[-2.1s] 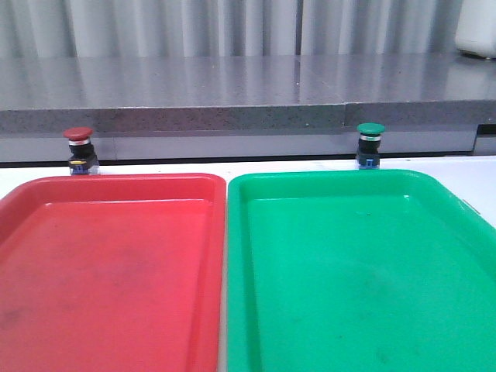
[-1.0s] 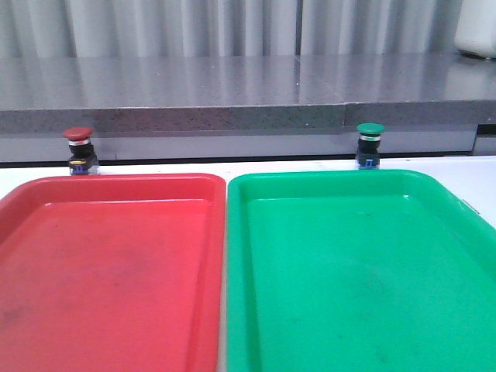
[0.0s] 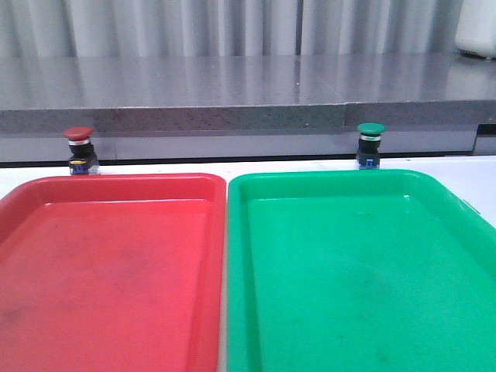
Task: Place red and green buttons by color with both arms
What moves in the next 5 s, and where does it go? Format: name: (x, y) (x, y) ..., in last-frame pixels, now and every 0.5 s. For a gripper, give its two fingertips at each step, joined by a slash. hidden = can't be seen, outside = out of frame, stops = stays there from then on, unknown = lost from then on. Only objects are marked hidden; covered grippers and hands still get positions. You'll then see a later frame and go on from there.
red push button: (81, 152) (81, 152) (81, 152) (81, 152) (77, 140) (72, 125) (62, 121) (71, 214) (74, 237) stops
robot's left gripper: outside outside outside (14, 51)/(68, 50) (63, 123)/(108, 124) (72, 119)/(94, 120) (47, 66)/(74, 65) (68, 192)/(98, 191) (60, 194)/(106, 194) (16, 22)/(44, 20) outside

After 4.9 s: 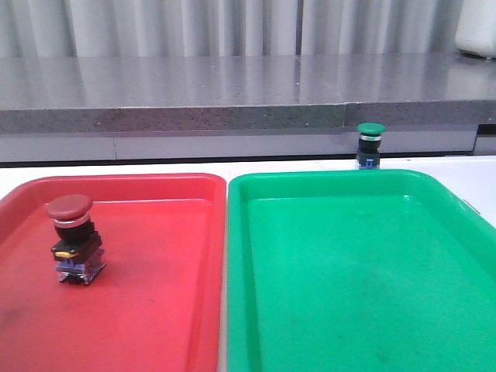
green push button: (370, 146) (370, 146) (370, 146) (370, 146) (370, 146) (370, 146) (375, 137) (381, 96) (364, 173) (374, 225) (373, 232)
robot's right gripper: outside outside outside outside (401, 78)/(454, 74) (354, 130)/(396, 128) (356, 140)/(380, 139) (361, 78)/(387, 77) (335, 154)/(365, 147) (342, 210)/(370, 199) (336, 220)/(366, 207)

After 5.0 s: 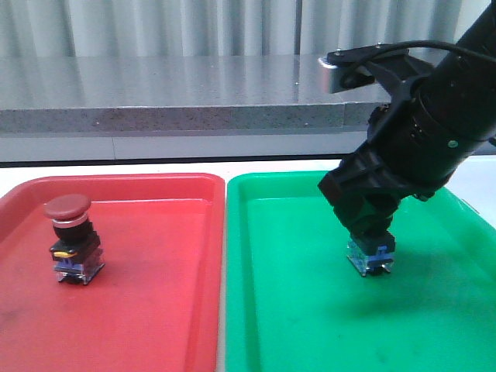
robot's right gripper: (336, 220)/(365, 207) (333, 93)/(375, 87) (463, 27)/(464, 27) outside outside stops

